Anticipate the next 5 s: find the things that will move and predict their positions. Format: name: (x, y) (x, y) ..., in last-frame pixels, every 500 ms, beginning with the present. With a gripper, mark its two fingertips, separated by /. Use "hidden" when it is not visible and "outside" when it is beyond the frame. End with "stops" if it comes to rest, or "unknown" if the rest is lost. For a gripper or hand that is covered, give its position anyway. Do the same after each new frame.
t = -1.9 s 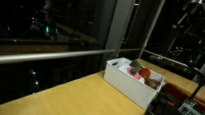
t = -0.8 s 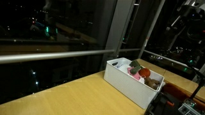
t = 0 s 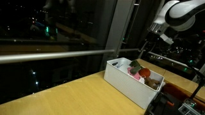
red radish plush with green leaves: (140, 70) (140, 70) (140, 71) (141, 67) (145, 49) hidden hidden hidden (112, 23) (113, 49) (112, 75)
pink cloth: (135, 73) (135, 74) (134, 75) (136, 73) (140, 65) (132, 53) (120, 39) (108, 33) (106, 58) (103, 85) (98, 100)
white towel: (129, 72) (129, 72) (129, 72) (129, 71) (130, 66) (116, 60) (96, 55) (82, 57) (91, 74) (89, 95) (85, 105)
brown plush animal: (152, 83) (152, 83) (151, 84) (151, 85) (151, 86) (151, 86) stops
gripper: (144, 55)/(138, 55) (143, 66)/(138, 68) (142, 76)/(138, 79) (140, 74)/(139, 75) (146, 53)/(145, 54) (137, 31)/(136, 31) outside outside (110, 28)/(109, 29) (114, 44)/(111, 46) (127, 46)/(121, 48)

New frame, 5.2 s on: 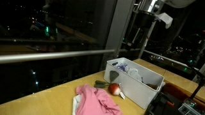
purple checkered garment: (123, 70) (123, 71) (123, 71) (123, 71) (123, 72) (126, 72) (131, 71) (138, 61) (144, 39) (141, 22) (122, 34)
off-white towel: (134, 76) (134, 76) (134, 76) (134, 76) (133, 77) (138, 77) (145, 77) (151, 67) (159, 46) (162, 32) (148, 41)
gripper: (133, 49)/(128, 50) (142, 57)/(137, 59) (135, 63)/(129, 65) (127, 75)/(121, 77) (125, 77)/(121, 78) (132, 76)/(131, 75) (142, 74)/(141, 73) (147, 57)/(146, 57) (155, 30)/(154, 29) outside (134, 6)/(134, 5)

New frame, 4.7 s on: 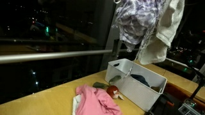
purple checkered garment: (138, 20) (114, 42) (106, 60) (99, 78) (93, 97) stops
off-white towel: (162, 30) (142, 46) (130, 63) (120, 81) (109, 98) stops
dark navy garment: (139, 82) (139, 82) (139, 82) (139, 82) (139, 82) (139, 82) (139, 82) (139, 83) (140, 83) (140, 82) (138, 71)
peach garment: hidden hidden hidden hidden hidden hidden hidden hidden hidden (138, 83) (136, 68)
gripper: outside (127, 19)/(126, 18) (117, 37)/(115, 37) (118, 38)/(114, 38) (128, 45)/(123, 45) (134, 61)/(128, 63) (134, 75)/(129, 78) (135, 82)/(130, 86) (134, 83)/(131, 85) (135, 82)/(134, 83) (137, 69)/(136, 69)

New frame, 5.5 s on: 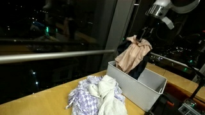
dark navy garment: (135, 61) (129, 40) (115, 42) (103, 49) (98, 64) (101, 93) stops
peach garment: (133, 54) (127, 35) (112, 29) (99, 32) (93, 54) (81, 94) stops
gripper: (139, 46)/(138, 45) (134, 19)/(133, 19) outside outside (112, 5)/(108, 4) (124, 14)/(118, 13) (129, 42)/(123, 44) (138, 68)/(133, 72) (147, 87)/(142, 92) (145, 92)/(141, 95) (142, 90)/(141, 91)

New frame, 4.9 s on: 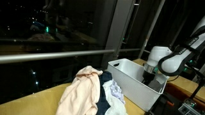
brown plush animal: hidden (144, 79) (141, 58) (130, 53) (115, 60) (105, 67) (102, 68) stops
gripper: (142, 92)/(141, 92) (141, 81)/(141, 81) (140, 56)/(139, 56) (126, 45)/(126, 45) (111, 52)/(110, 52) (111, 52)/(106, 55) (113, 49)/(107, 53) (116, 48)/(110, 51) (115, 48)/(110, 51) (116, 48)/(110, 51) (122, 52)/(116, 55)

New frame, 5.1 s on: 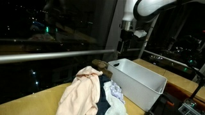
brown plush animal: (102, 68) (102, 68) (102, 68) (102, 68) (102, 68) (102, 68) (101, 68) (100, 68) (99, 69) stops
gripper: (125, 53)/(120, 57) (129, 58)/(125, 62) (128, 64)/(123, 68) (127, 67)/(123, 72) (127, 67)/(123, 72) (125, 73)/(121, 78) (119, 77)/(114, 82) (115, 77)/(113, 80) (114, 78)/(113, 78) (113, 73)/(113, 73) (114, 55)/(113, 55)

